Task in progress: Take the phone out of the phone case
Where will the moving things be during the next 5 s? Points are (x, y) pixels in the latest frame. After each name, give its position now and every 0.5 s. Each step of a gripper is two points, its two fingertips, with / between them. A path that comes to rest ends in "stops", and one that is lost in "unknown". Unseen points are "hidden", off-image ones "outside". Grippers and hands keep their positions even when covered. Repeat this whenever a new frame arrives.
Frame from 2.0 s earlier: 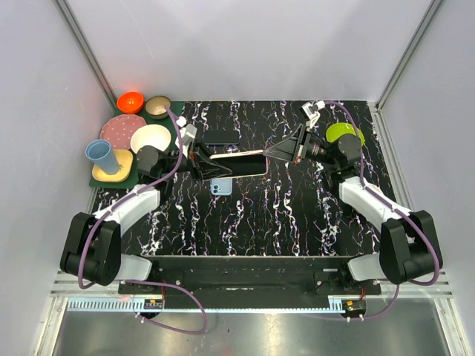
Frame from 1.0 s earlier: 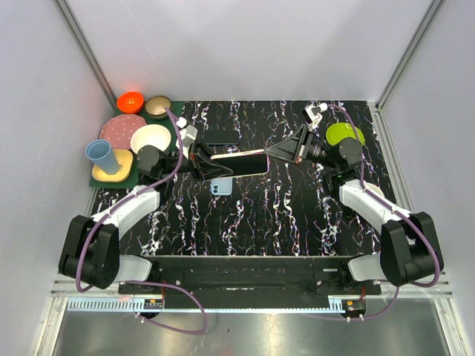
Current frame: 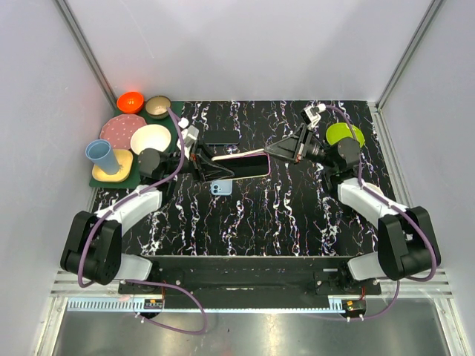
purple phone with black screen: (241, 168) (246, 181) (245, 178) (246, 169) (239, 164) (242, 169) (243, 170) stops
cream phone case: (241, 166) (246, 181) (246, 178) (246, 168) (240, 164) (242, 168) (243, 170) stops
robot's left gripper: (236, 171)/(235, 173) (239, 181)/(239, 184) (239, 180)/(238, 182) (239, 167)/(239, 169) (232, 166)/(232, 168) (235, 171)/(235, 172) (237, 173)/(237, 174) stops
robot's right gripper: (264, 149)/(263, 150) (276, 146)/(277, 138) (282, 148)/(294, 134) (284, 156)/(295, 142) (282, 165)/(290, 151) (274, 182)/(278, 167) (270, 187)/(272, 174) (268, 185)/(270, 176) (268, 185)/(269, 180) stops

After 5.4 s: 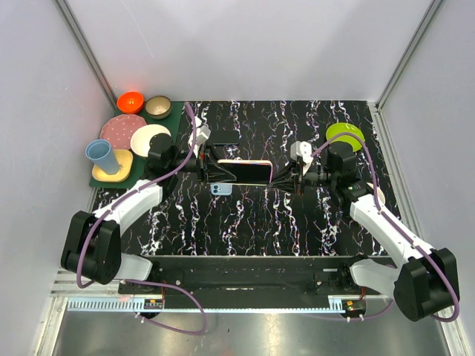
purple phone with black screen: (243, 173) (244, 172) (244, 171) (243, 171) (244, 173) (246, 179) (247, 187) (247, 186) (247, 185) (246, 182) (247, 180)
cream phone case: (244, 172) (244, 172) (244, 171) (243, 170) (244, 172) (247, 178) (248, 185) (248, 185) (247, 184) (247, 181) (247, 180)
robot's left gripper: (238, 175)/(238, 177) (238, 175)/(238, 176) (238, 174)/(238, 175) (237, 172)/(237, 174) (238, 175)/(238, 177) (242, 184)/(241, 185) (241, 187)/(241, 189) (241, 187)/(241, 189) (241, 186)/(240, 188) (241, 184)/(241, 186) (241, 182)/(241, 184)
robot's right gripper: (268, 185)/(268, 182) (268, 184)/(268, 181) (267, 182)/(268, 179) (267, 180)/(267, 177) (267, 183)/(268, 180) (268, 184)/(269, 181) (267, 198)/(267, 187) (268, 206)/(267, 194) (267, 201)/(266, 194) (267, 197)/(267, 192) (267, 193)/(268, 188)

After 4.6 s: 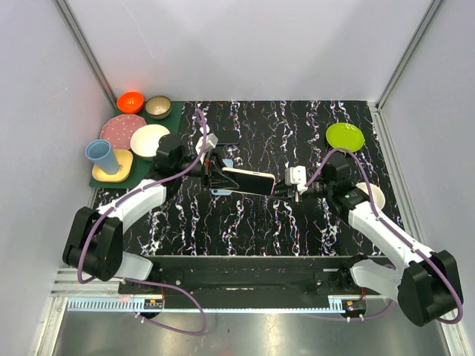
robot's right gripper: (267, 196)/(267, 191) (268, 192)/(268, 187) (268, 188)/(268, 183) (269, 179)/(273, 168) (281, 157)/(287, 148) (278, 166)/(280, 159) (276, 173)/(277, 166) (276, 175)/(277, 168) (274, 175)/(275, 169) (273, 174)/(274, 168) (273, 171)/(274, 166)

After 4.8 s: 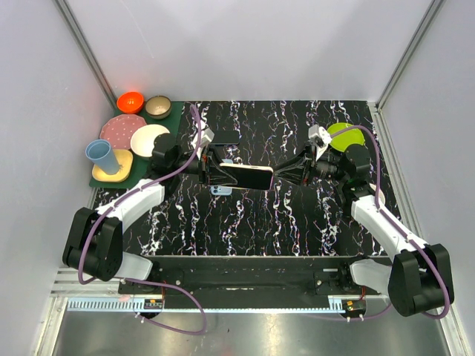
robot's right gripper: (273, 174)/(274, 168) (271, 169)/(272, 165) (268, 164)/(271, 160) (267, 163)/(270, 158) (274, 162)/(279, 151) (275, 174)/(278, 161) (273, 175)/(275, 163) (270, 170)/(274, 159) (269, 172)/(271, 161) (267, 173)/(269, 162) (262, 176)/(264, 166)

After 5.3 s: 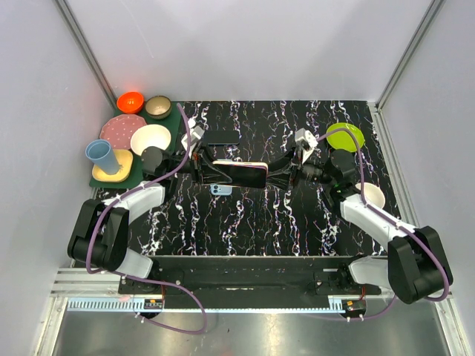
cream phone case: (240, 174) (239, 177) (241, 177) (241, 177) (242, 177) (240, 178) (239, 179) (239, 179) (237, 179) (236, 180) (235, 182)
robot's left gripper: (234, 176)/(233, 178) (234, 179)/(233, 180) (235, 180)/(235, 182) (236, 179)/(236, 180) (237, 179)/(236, 181) (238, 177)/(237, 181) (240, 169)/(237, 184) (234, 163)/(233, 178) (219, 147)/(225, 167) (219, 152)/(226, 174) (235, 163)/(239, 189)
robot's right gripper: (259, 179)/(261, 169) (254, 183)/(256, 173) (250, 186)/(251, 178) (250, 184)/(250, 181) (250, 184)/(250, 182) (249, 185)/(249, 184) (248, 188)/(248, 187) (249, 186)/(249, 185) (247, 186)/(248, 186) stops

